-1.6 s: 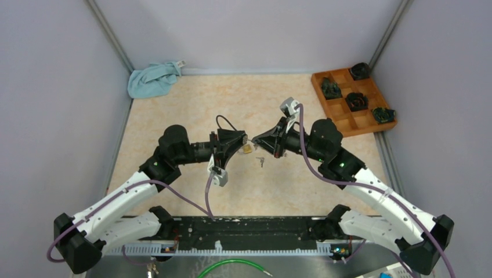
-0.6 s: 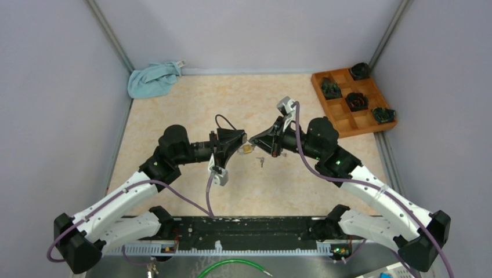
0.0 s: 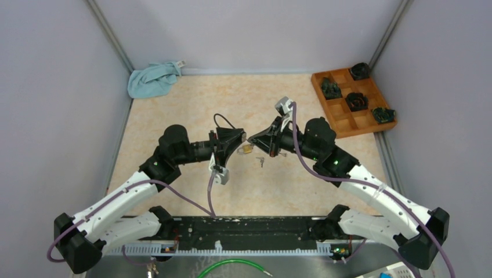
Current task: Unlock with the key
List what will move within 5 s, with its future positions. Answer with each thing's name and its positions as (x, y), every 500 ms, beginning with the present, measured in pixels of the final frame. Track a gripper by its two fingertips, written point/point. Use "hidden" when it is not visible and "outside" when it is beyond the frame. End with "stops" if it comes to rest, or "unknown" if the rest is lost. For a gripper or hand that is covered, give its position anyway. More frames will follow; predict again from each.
robot's right gripper: (248, 138)/(248, 138) (248, 137)/(249, 137) (248, 138)/(249, 138) (247, 137)/(247, 137) (245, 132)/(246, 131) (246, 130)/(247, 130) (248, 128)/(248, 128) (247, 128)/(247, 128) (245, 128)/(246, 128) (246, 129)/(246, 129) (249, 139)/(249, 139)

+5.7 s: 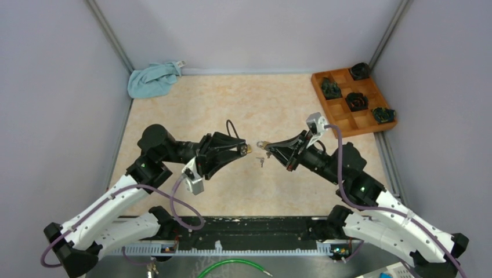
black cable lock: (237, 144) (237, 145) (237, 146) (237, 146) (237, 144) (237, 143) (236, 138) (235, 134) stops
small keys on a ring: (268, 151) (271, 152) (270, 153) (269, 154) (264, 154) (262, 153) (259, 152) (257, 150) (256, 147) stops
robot's left gripper: (245, 144)/(245, 153) (245, 147)/(245, 156) (245, 150)/(245, 157) (245, 150)/(245, 157) (246, 144)/(246, 152) (246, 144)/(246, 153) (247, 139)/(247, 147) (248, 136)/(247, 143) stops
robot's right gripper: (266, 145)/(266, 145) (269, 145)/(269, 145) (268, 146)/(268, 146) (266, 147)/(267, 147) (261, 147)/(261, 147) (260, 148)/(261, 148) (256, 149)/(256, 149) (253, 144)/(253, 144) (253, 141)/(253, 141) stops

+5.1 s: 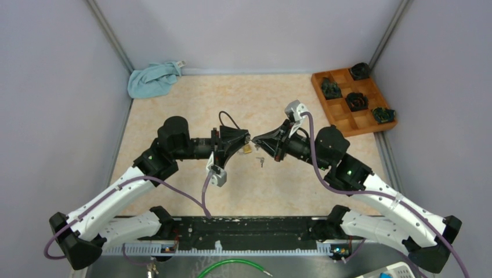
small keys on a ring: (255, 144) (255, 144) (254, 143) (254, 142) (253, 141) (253, 140) (252, 140) (252, 140) (252, 140) (251, 139) (249, 136)
robot's right gripper: (253, 138)/(253, 138) (253, 139)/(253, 138) (253, 138)/(253, 137) (251, 136)/(251, 136) (251, 135)/(251, 135) (251, 134)/(251, 133) (250, 135)/(250, 134) (250, 134)/(251, 134) (250, 133)/(251, 133) (250, 133)/(250, 132) (247, 130)/(247, 130)

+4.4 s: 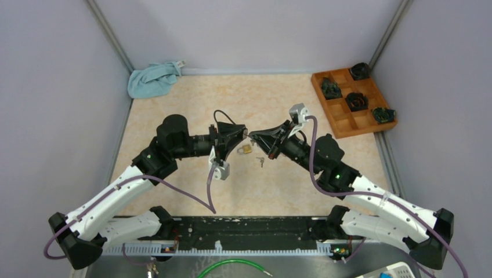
black cable lock: (232, 129) (230, 127) (228, 125) (226, 123) (225, 123) (226, 123) (225, 122) stops
small keys on a ring: (251, 139) (249, 137) (247, 134) (246, 134) (245, 135) (245, 134) (244, 132) (242, 131) (241, 131) (243, 128) (244, 124)
robot's left gripper: (245, 128)/(245, 136) (244, 127)/(244, 134) (242, 124)/(242, 131) (240, 125)/(240, 131) (240, 124)/(240, 129) (241, 125)/(241, 132) (240, 122)/(239, 129) (238, 122)/(237, 128) (237, 121)/(237, 127) (239, 118)/(240, 125) (240, 116)/(241, 124)
robot's right gripper: (250, 133)/(250, 132) (248, 131)/(248, 131) (246, 129)/(246, 129) (244, 130)/(244, 130) (244, 129)/(244, 128) (244, 130)/(244, 130) (242, 127)/(242, 127) (240, 126)/(240, 126) (239, 125)/(239, 125) (241, 120)/(241, 120) (242, 117)/(242, 117)

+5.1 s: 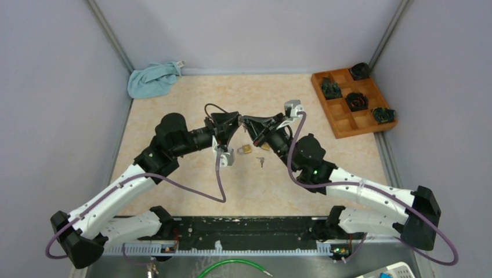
black cable lock: (225, 118) (224, 118) (223, 117) (222, 118) (224, 124) (217, 134) (209, 143) (209, 150) (210, 157) (210, 170) (212, 180)
small keys on a ring: (244, 124) (243, 122) (242, 122) (241, 123) (243, 134) (248, 155) (247, 177) (244, 177) (240, 177) (240, 177) (248, 173)
robot's left gripper: (240, 115)/(241, 123) (238, 114)/(240, 122) (237, 112)/(239, 121) (237, 115)/(239, 123) (238, 119)/(240, 128) (231, 127)/(232, 136) (221, 140)/(221, 148) (221, 146)/(221, 154) (222, 147)/(222, 155) (220, 168)/(219, 175) (229, 164)/(224, 186)
robot's right gripper: (242, 117)/(242, 117) (240, 116)/(241, 115) (239, 114)/(239, 114) (237, 117)/(237, 117) (239, 121)/(239, 121) (249, 159)/(249, 159) (244, 175)/(244, 175) (234, 176)/(241, 172) (238, 175)/(245, 171) (241, 174)/(241, 174) (248, 168)/(248, 168)

